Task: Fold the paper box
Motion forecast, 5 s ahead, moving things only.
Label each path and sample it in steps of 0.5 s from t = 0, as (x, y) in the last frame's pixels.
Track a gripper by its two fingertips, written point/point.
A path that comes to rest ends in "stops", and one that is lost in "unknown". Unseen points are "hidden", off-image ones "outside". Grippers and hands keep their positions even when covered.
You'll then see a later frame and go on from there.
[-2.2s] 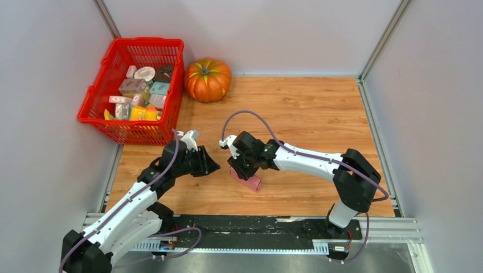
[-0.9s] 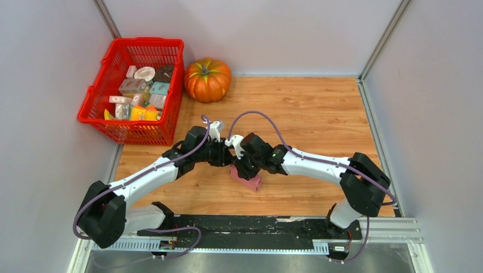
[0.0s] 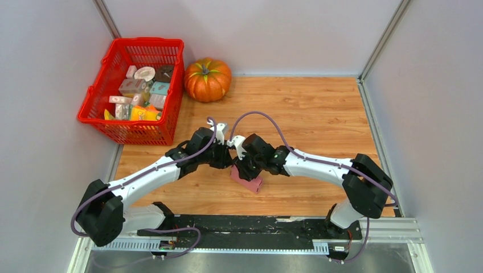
robot's right gripper: (241, 177)/(244, 173) (241, 177)/(244, 173) (241, 177)/(244, 173) (241, 176)/(245, 172) (242, 174)/(245, 170) (242, 174)/(249, 166) (245, 173)/(259, 163) (261, 173)/(266, 171) (261, 175)/(262, 175) (261, 174)/(261, 174) (258, 171)/(258, 171)

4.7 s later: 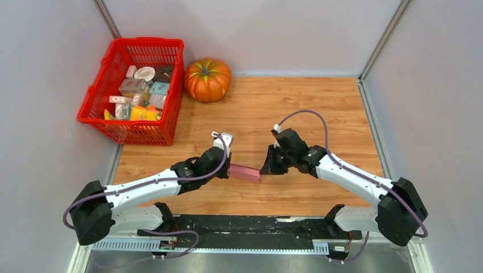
robot's right gripper: (260, 173)/(260, 173) (256, 169)/(256, 169) (255, 166)/(255, 166) (260, 164)/(264, 164) (258, 171)/(263, 171) (261, 171)/(262, 171) (263, 171)/(263, 171) (260, 172)/(262, 172) (252, 167)/(267, 172) (250, 163)/(260, 173) (253, 165)/(258, 171)

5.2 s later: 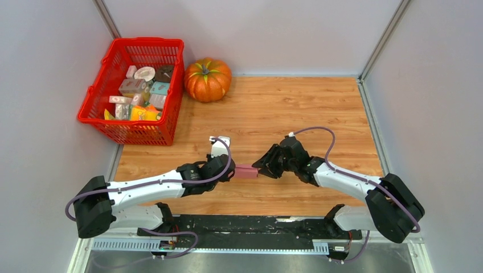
robot's left gripper: (225, 167)/(226, 167) (218, 170)/(230, 173) (211, 166)/(223, 164) (216, 168)/(224, 166) (220, 170)/(223, 168) stops

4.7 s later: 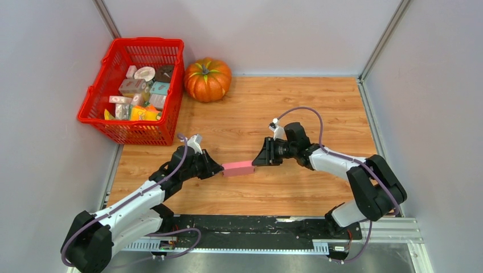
pink paper box: (239, 169) (239, 169) (237, 172) (233, 175) hidden hidden (272, 130) (295, 131) (328, 132) (349, 132) (348, 130)
robot's left gripper: (222, 169)/(222, 169) (222, 169)/(222, 169) (208, 179)/(215, 178) (185, 169)/(194, 167) (176, 169)/(185, 168) (179, 170)/(188, 169) (183, 170)/(192, 169) (188, 168)/(196, 168) (198, 170)/(206, 170) stops
robot's right gripper: (252, 163)/(256, 163) (253, 163)/(254, 163) (259, 175)/(268, 175) (231, 182)/(242, 170) (233, 185)/(241, 172) (238, 170)/(246, 161) (251, 138)/(262, 134) (287, 127)/(299, 127) (317, 134)/(329, 133) (342, 143)/(355, 142) (332, 137)/(348, 136)

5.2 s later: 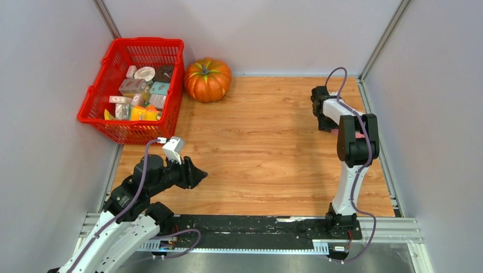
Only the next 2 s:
pink paper box: (348, 130) (356, 128) (361, 129) (361, 131) (361, 134)
robot's left gripper: (200, 170)/(207, 173) (198, 167)/(206, 169) (198, 167)/(205, 169) (198, 166)/(206, 168) (192, 154)/(202, 156)
robot's right gripper: (333, 131)/(348, 130) (344, 127)/(359, 128) (348, 125)/(364, 127) (335, 120)/(354, 122) (310, 104)/(337, 105)

